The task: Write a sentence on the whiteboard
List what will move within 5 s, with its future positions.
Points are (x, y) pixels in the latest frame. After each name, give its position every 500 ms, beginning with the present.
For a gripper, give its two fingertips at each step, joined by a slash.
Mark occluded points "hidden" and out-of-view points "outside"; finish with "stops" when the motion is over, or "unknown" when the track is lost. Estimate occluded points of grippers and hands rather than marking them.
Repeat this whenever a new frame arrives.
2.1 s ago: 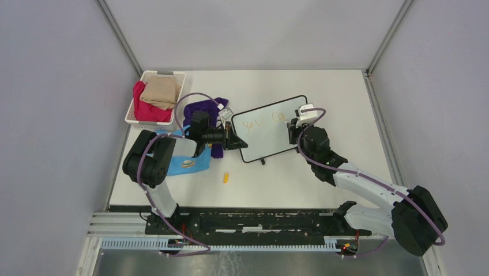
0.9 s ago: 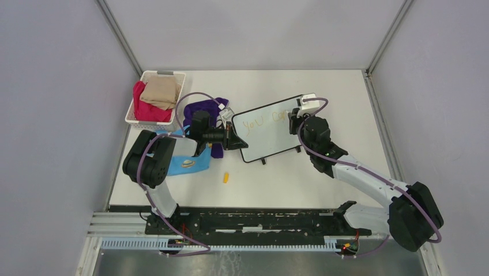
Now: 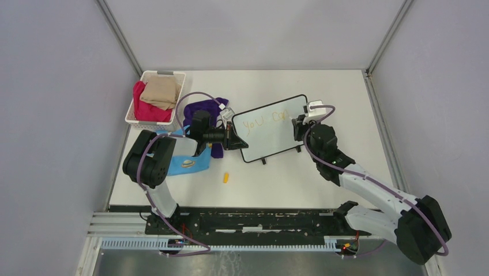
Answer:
white marker with orange tip: (295, 122) (279, 141) (269, 149) (265, 147) (263, 144) (264, 143) (264, 145) (265, 146) (264, 148) (265, 150) (268, 147)
robot's right gripper: (294, 119)/(296, 119) (277, 136)/(278, 136) (267, 150)/(269, 149) (263, 142)/(264, 141) (263, 140)/(264, 139) (263, 141)/(264, 140) (267, 149)/(268, 148) (266, 148)/(267, 147) (261, 147)/(263, 146) (265, 153)/(266, 152) (266, 149)/(267, 149)

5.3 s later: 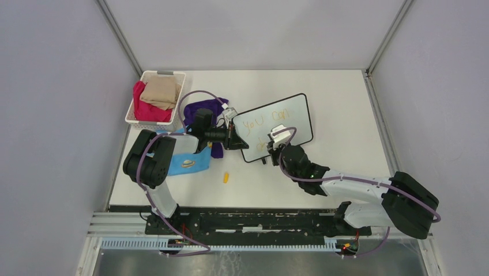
white marker with orange tip: (270, 146) (271, 145) (270, 145) (273, 146) (274, 144) (273, 143) (272, 145) (279, 140) (282, 139) stops
robot's right gripper: (269, 145)/(270, 144) (269, 144)/(271, 143) (269, 146)/(270, 145) (271, 148)/(272, 147) (272, 145)/(274, 145) (270, 144)/(271, 143) (269, 146)/(271, 146) (278, 138)/(279, 138) (282, 138)/(283, 137) stops

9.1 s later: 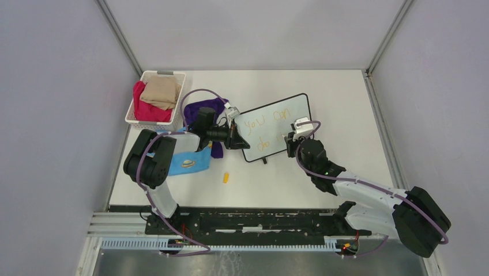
white marker with orange tip: (287, 138) (289, 140) (291, 141) (294, 142) (294, 139) (293, 137) (293, 137) (294, 139) (296, 140) (298, 132) (299, 133)
robot's right gripper: (286, 136)/(288, 136) (288, 136)/(290, 135) (290, 139)/(292, 139) (293, 142)/(295, 141) (292, 136)/(294, 136) (293, 136)/(294, 136) (293, 136)/(294, 135) (294, 138)/(295, 138) (295, 139)/(296, 139) (298, 130)/(300, 129) (299, 132)/(300, 132)

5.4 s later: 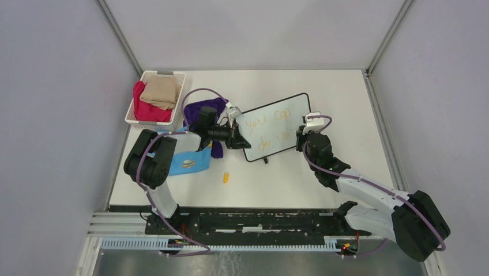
white marker with orange tip: (298, 132) (298, 133) (297, 135) (298, 137) (298, 137) (297, 138) (297, 136) (296, 134) (294, 135) (289, 137) (285, 140)
robot's right gripper: (298, 131)/(299, 131) (297, 132)/(299, 132) (296, 133)/(298, 133) (299, 135)/(300, 135) (299, 138)/(301, 137) (295, 140)/(296, 139) (298, 137)/(300, 137) (295, 133)/(296, 133) (294, 133)/(295, 133) (285, 136)/(286, 135) (283, 139)/(285, 139)

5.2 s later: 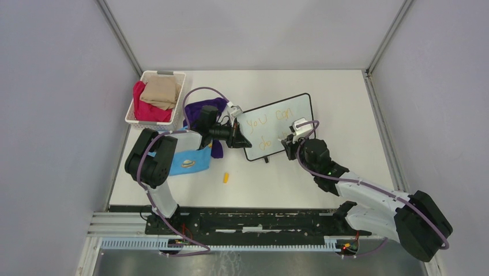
white marker with orange tip: (283, 141) (285, 141) (286, 140) (290, 137) (294, 135) (294, 134) (293, 133) (294, 133) (296, 133) (304, 134) (310, 140)
robot's right gripper: (283, 140)/(284, 139) (283, 141)/(285, 140) (286, 140)/(287, 139) (290, 136)/(291, 135) (294, 134)/(295, 134) (294, 133)/(296, 132) (294, 131)/(295, 131) (294, 132)/(296, 131) (295, 131)/(297, 131) (306, 133)/(307, 133) (310, 139)/(311, 139)

